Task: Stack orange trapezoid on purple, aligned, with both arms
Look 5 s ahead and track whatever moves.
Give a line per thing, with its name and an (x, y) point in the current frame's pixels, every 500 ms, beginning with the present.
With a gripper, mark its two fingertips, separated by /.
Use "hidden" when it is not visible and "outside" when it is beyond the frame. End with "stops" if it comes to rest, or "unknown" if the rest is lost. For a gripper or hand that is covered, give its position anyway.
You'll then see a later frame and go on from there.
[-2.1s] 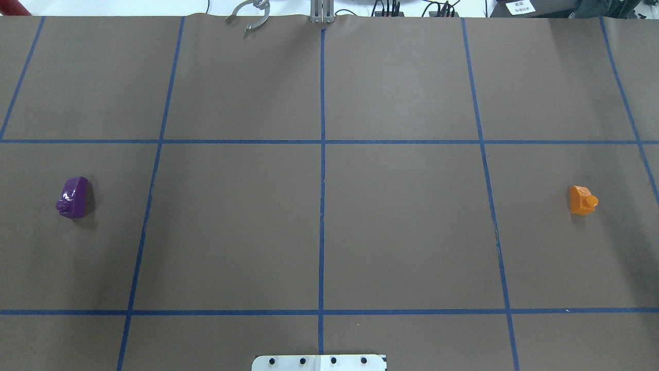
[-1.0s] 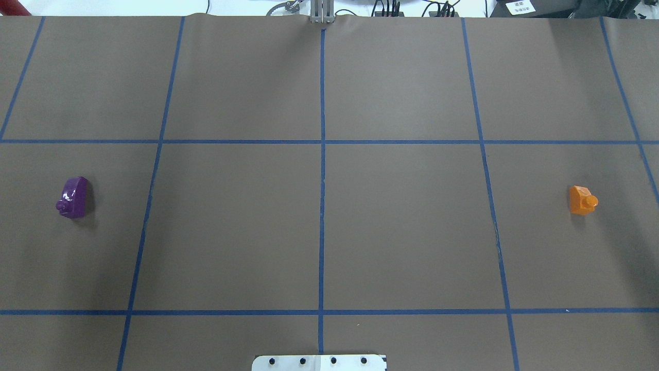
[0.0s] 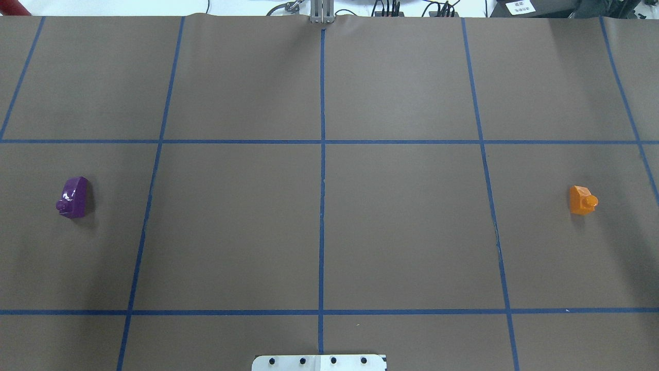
purple trapezoid block: (73, 197) (73, 197) (73, 197) (73, 197) (75, 197) (79, 198) (85, 197) (100, 183) (168, 169) (258, 168) (312, 180)
robot's left gripper: outside outside outside (22, 175)/(62, 172) (44, 195)/(84, 193) (66, 207)/(102, 205) (74, 207)/(99, 206) (88, 202)/(102, 201) (152, 179)/(166, 178) (254, 188)/(268, 189) (311, 198)/(326, 199)
robot's right gripper: outside outside outside outside outside outside outside outside outside outside (640, 154)/outside

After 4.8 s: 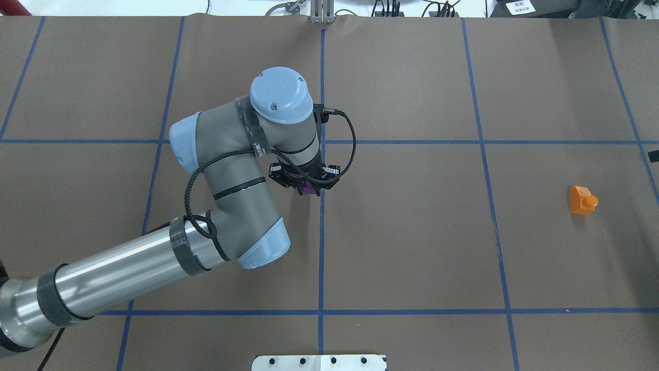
purple trapezoid block: (309, 175) (320, 192) stops
orange trapezoid block: (583, 200) (583, 200) (583, 200) (583, 200) (583, 200) (583, 200) (583, 200) (581, 199) (556, 180) (516, 172) (362, 187)
robot's left gripper: (301, 192)/(316, 193) (316, 209)/(330, 210) (315, 211)/(329, 212) (308, 206)/(333, 208) (300, 185)/(339, 186) (299, 180)/(338, 181) (298, 180)/(337, 180) (297, 180)/(337, 180) (291, 167)/(331, 167) (238, 151)/(278, 151) (174, 143)/(214, 147)
robot's right gripper: (649, 158)/outside (627, 152)/(657, 147) (615, 151)/(645, 146) (597, 157)/(627, 154) (578, 176)/(611, 176) (571, 194)/(606, 195) (567, 200)/(597, 199) (571, 201)/(583, 201) (544, 182)/(557, 182) (456, 167)/(470, 168) (352, 187)/(368, 187)

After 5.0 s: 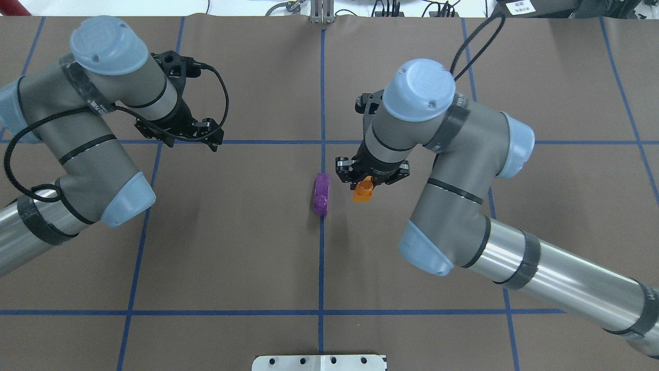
orange trapezoid block: (362, 187) (347, 188) (331, 189) (323, 190) (322, 191) (321, 192) (322, 193) stops
robot's left gripper: (175, 143)/(215, 147) (160, 145)/(200, 150) stops
robot's right gripper: (355, 186)/(370, 187) (317, 192)/(333, 193) (315, 189)/(330, 189) (314, 193)/(329, 193) (313, 192)/(328, 193) (313, 192)/(328, 193) (314, 193)/(329, 193) (315, 194)/(329, 194) stops

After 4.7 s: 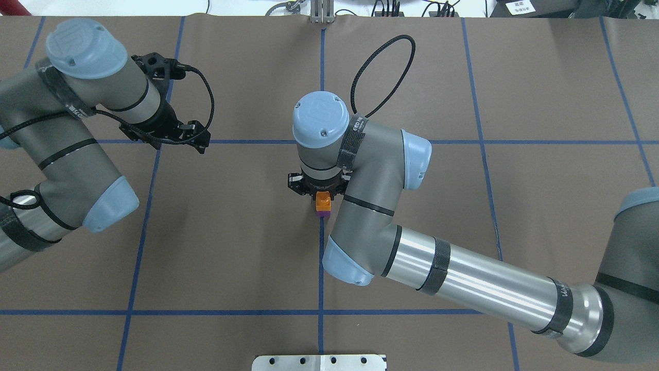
robot's left gripper: (162, 145)/(202, 150) (162, 144)/(202, 149) (163, 145)/(203, 149) (163, 145)/(204, 148) (155, 140)/(195, 144) (72, 128)/(112, 139) outside outside outside outside outside
robot's right gripper: (315, 198)/(330, 198) (314, 199)/(329, 199) (311, 202)/(326, 201) (299, 195)/(338, 194) (334, 160)/(375, 164) (450, 140)/(489, 140) (589, 133)/(628, 128) outside outside outside outside

